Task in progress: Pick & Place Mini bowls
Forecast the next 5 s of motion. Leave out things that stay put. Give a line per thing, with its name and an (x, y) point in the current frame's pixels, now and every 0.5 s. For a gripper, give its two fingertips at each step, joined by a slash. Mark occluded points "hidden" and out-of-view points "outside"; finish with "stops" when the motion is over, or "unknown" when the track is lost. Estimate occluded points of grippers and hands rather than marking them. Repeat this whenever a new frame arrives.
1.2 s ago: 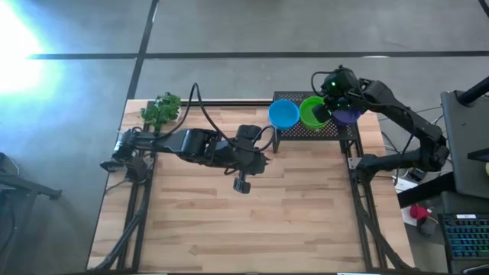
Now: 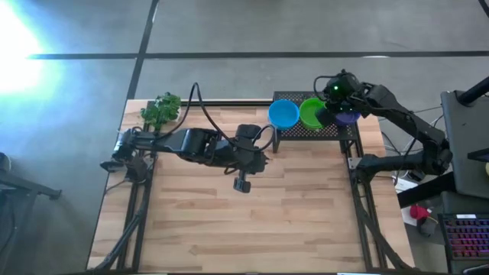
robot's left gripper: (267, 158)/(267, 161) (263, 155)/(262, 158) (239, 142)/(239, 145) (207, 136)/(207, 136) (191, 140)/(191, 140) (181, 140)/(181, 140) (171, 137)/(171, 137) (163, 134)/(163, 134) (160, 133)/(160, 133) (176, 143)/(176, 143) (188, 152)/(188, 152)
robot's right gripper: (327, 104)/(329, 103) (328, 100)/(329, 98) (324, 124)/(324, 123) (315, 149)/(315, 149) (323, 161)/(323, 161) (338, 159)/(338, 159) (358, 155)/(358, 155) (360, 153)/(360, 153) (355, 152)/(355, 152) (332, 159)/(332, 159) (317, 167)/(317, 167)

